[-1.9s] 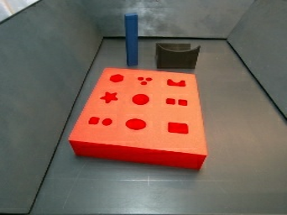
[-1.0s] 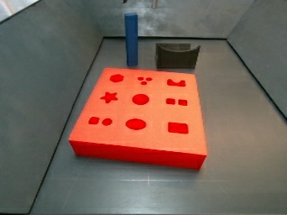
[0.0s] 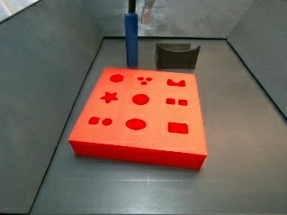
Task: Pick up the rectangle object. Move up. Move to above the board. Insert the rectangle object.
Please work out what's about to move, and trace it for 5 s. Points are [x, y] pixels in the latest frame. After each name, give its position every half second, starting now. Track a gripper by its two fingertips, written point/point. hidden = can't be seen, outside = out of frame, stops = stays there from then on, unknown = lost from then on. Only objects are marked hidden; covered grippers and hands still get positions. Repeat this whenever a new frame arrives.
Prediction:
blue rectangular peg: [131, 40] [131, 40] [131, 40] [131, 39] [130, 38] [131, 37] [132, 32] [129, 20] [120, 12] [119, 8] [122, 9]
gripper: [145, 24]/[133, 15] [123, 37]/[118, 26] [133, 30]/[126, 20] [138, 35]/[131, 26] [136, 34]/[132, 29] [136, 32]/[133, 28] [137, 29]/[134, 25] [136, 13]/[133, 9] outside outside outside

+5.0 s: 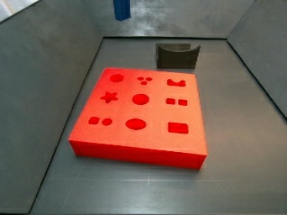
blue rectangular peg: [122, 9] [127, 11] [133, 12] [131, 13] [130, 14] [128, 15] [125, 15] [124, 17] [124, 22] [129, 31] [145, 50]
gripper: outside outside outside outside outside outside outside outside outside [137, 2]/outside [153, 45]/[153, 33]

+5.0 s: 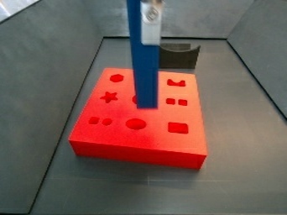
blue rectangular peg: [145, 50] [160, 60] [172, 67] [188, 67] [209, 55] [210, 51] [203, 59] [199, 67] [196, 75] [192, 77] [189, 82]
gripper: [153, 45]/[153, 33] [169, 55]/[166, 43] [184, 71]/[178, 57] [210, 53]/[201, 40] [227, 48]/[216, 35] [227, 44]/[216, 33] [213, 57]/[205, 45] [208, 63]/[201, 51] [210, 74]/[204, 61] [202, 76]/[198, 63] [199, 83]/[196, 69]

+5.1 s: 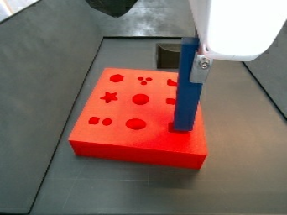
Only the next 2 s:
blue rectangular peg: [189, 83] [187, 84] [185, 86] [181, 89] [178, 93]
gripper: [199, 83]/[196, 70] [197, 84]/[195, 70] [196, 85]/[193, 71] [191, 90]/[189, 76] [186, 98]/[184, 84]

